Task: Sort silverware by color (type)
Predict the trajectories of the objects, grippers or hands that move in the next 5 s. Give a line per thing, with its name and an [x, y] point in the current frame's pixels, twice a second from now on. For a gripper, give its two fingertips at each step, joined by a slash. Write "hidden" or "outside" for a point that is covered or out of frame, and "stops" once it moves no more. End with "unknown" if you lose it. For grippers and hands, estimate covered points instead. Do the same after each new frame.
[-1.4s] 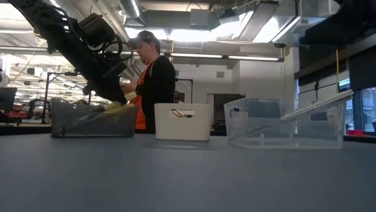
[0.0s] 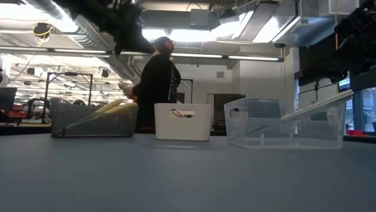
robot's left gripper: [151, 56]/[153, 54] [144, 8]/[144, 8] [109, 9]/[109, 9] [94, 27]/[94, 27] [89, 29]/[89, 29] [88, 28]/[88, 28] [90, 45]/[90, 45] [92, 47]/[92, 47] stops
robot's right gripper: [309, 67]/[303, 72] [309, 58]/[302, 64] [308, 54]/[302, 61] [313, 48]/[307, 56] [313, 53]/[306, 60] [312, 54]/[305, 61] [312, 55]/[305, 61] [312, 55]/[305, 62] [312, 57]/[305, 61] [306, 50]/[301, 53] [293, 57]/[290, 59]

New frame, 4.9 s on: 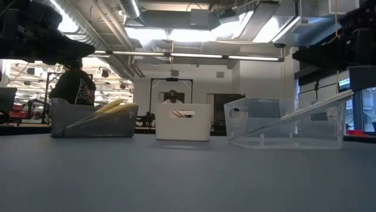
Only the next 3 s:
robot's right gripper: [296, 55]/[293, 57] [292, 64]/[288, 66] stops

